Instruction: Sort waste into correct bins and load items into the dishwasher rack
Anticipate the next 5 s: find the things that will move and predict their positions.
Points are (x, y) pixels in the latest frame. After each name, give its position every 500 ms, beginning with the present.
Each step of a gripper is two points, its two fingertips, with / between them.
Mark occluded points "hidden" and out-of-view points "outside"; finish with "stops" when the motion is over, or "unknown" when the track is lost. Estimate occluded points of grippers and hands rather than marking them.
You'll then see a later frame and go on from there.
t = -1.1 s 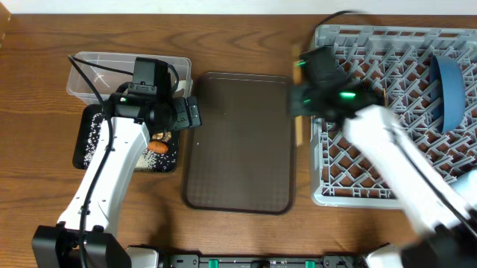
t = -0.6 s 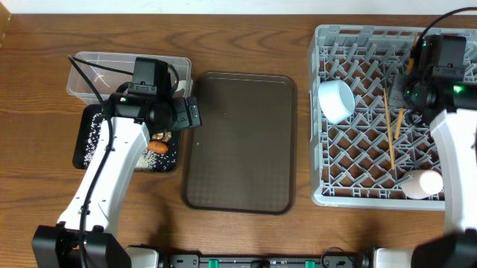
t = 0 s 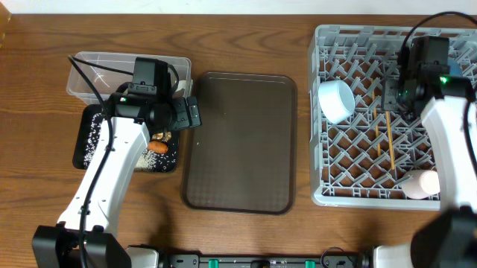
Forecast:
robot's left gripper: (162, 121)/(197, 114) (162, 121)/(197, 114) (162, 121)/(197, 114) (162, 121)/(197, 114) (162, 121)/(197, 114) (162, 121)/(197, 114) (162, 121)/(197, 114) (162, 128)/(198, 122) (140, 124)/(182, 126) (141, 141)/(183, 149) (148, 148)/(187, 155)
robot's right gripper: (387, 96)/(411, 98) (336, 102)/(381, 91) (356, 165)/(406, 154) (365, 157)/(419, 143) (338, 161)/(381, 146) (326, 163)/(365, 147) stops

